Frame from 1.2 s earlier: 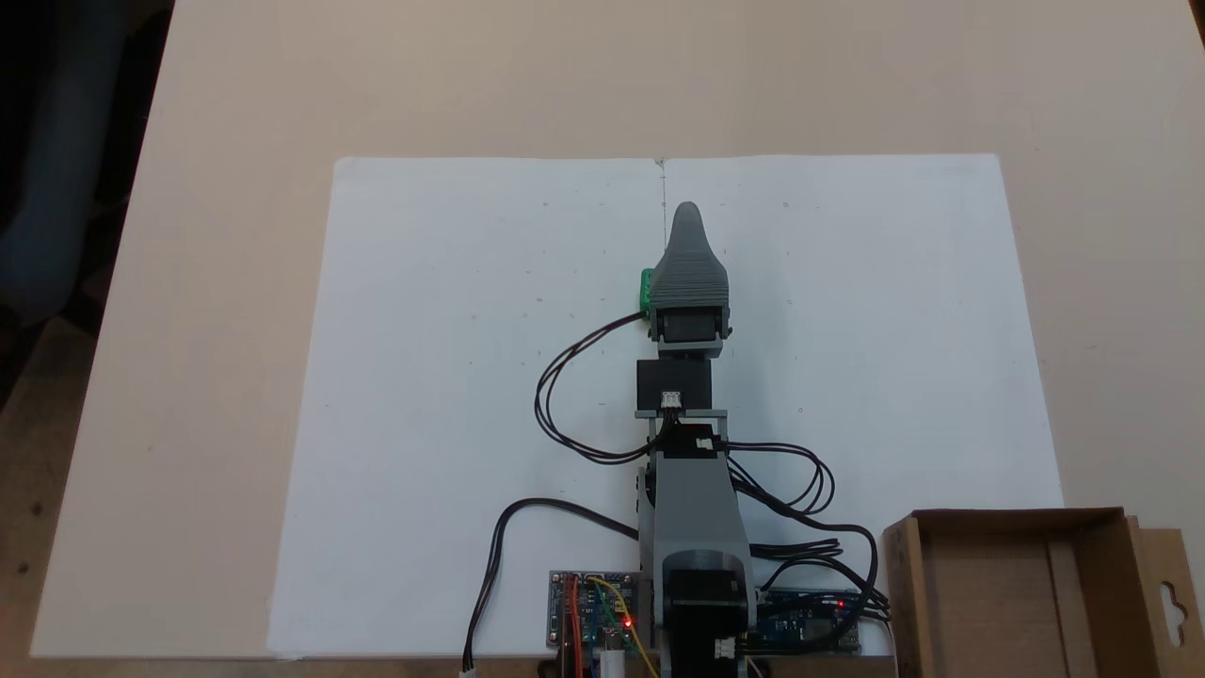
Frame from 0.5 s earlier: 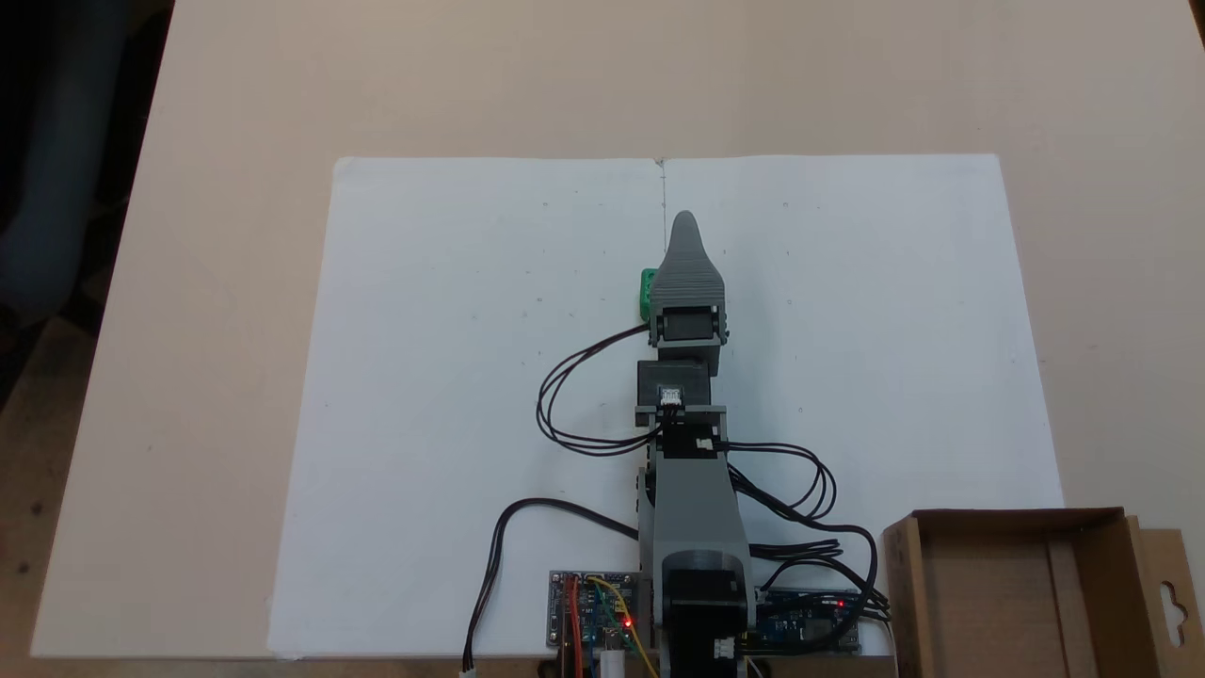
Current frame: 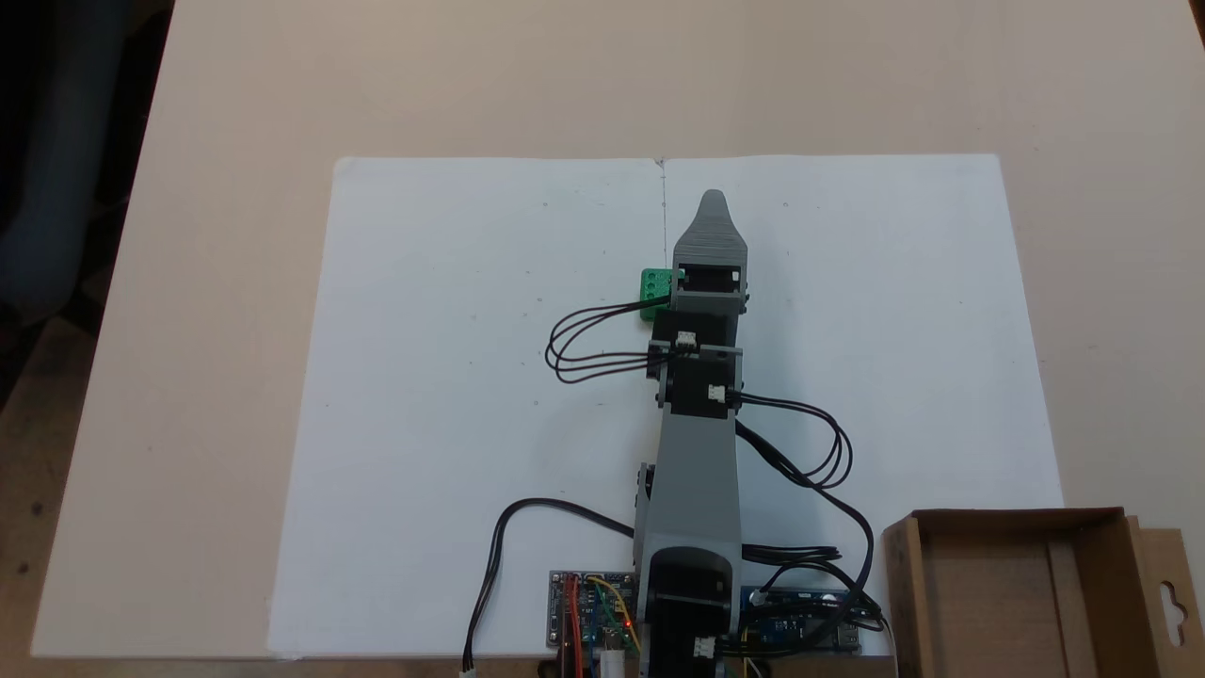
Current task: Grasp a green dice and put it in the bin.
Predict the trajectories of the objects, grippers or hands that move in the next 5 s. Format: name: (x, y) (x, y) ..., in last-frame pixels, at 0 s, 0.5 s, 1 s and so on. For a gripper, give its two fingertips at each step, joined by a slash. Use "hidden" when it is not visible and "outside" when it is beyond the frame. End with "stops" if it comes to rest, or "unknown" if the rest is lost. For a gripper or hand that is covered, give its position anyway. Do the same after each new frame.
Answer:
gripper: (728, 136)/(715, 177) (687, 99)/(680, 165) (670, 144)/(677, 216) (637, 159)/(653, 226) (634, 147)/(650, 212) (632, 152)/(647, 214) (633, 166)/(648, 226) (640, 170)/(653, 227) (641, 175)/(653, 227) (640, 189)/(650, 234) (642, 188)/(652, 233)

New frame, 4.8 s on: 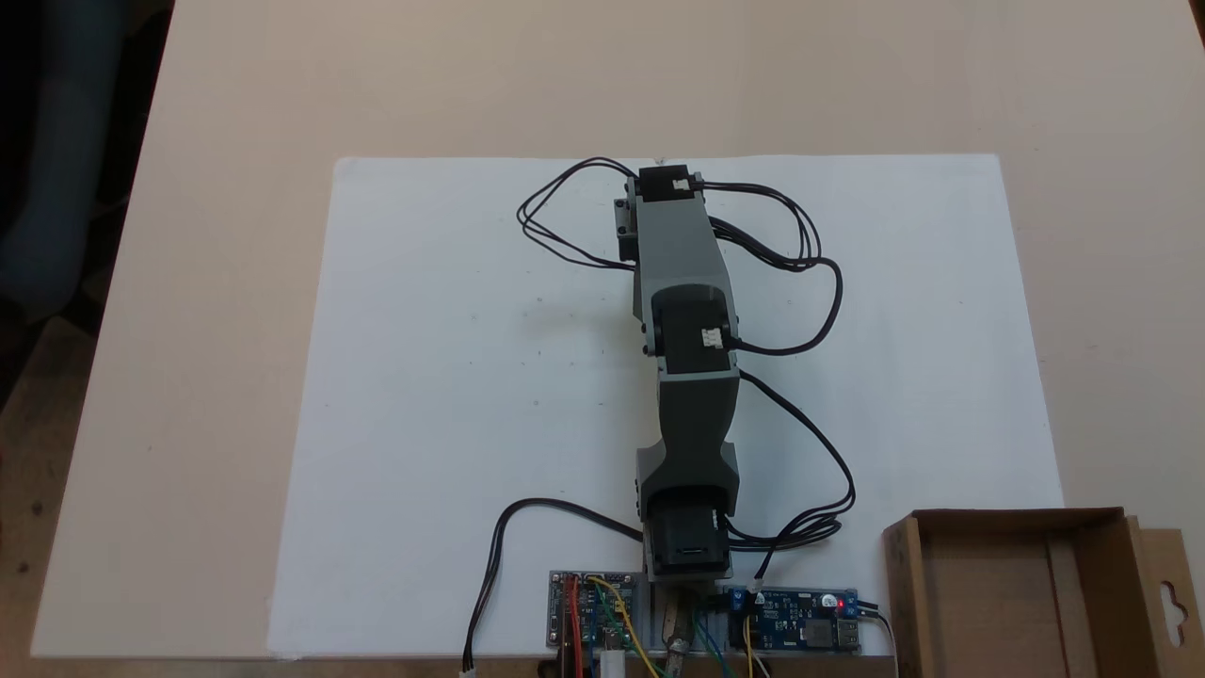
gripper: (642, 186)/(653, 231) (643, 190)/(653, 233) (646, 199)/(653, 228) (792, 120)/(787, 157) outside outside/(1199, 568) outside/(1180, 596) outside outside/(977, 48) (780, 51)/(766, 119) (687, 169)/(684, 219)

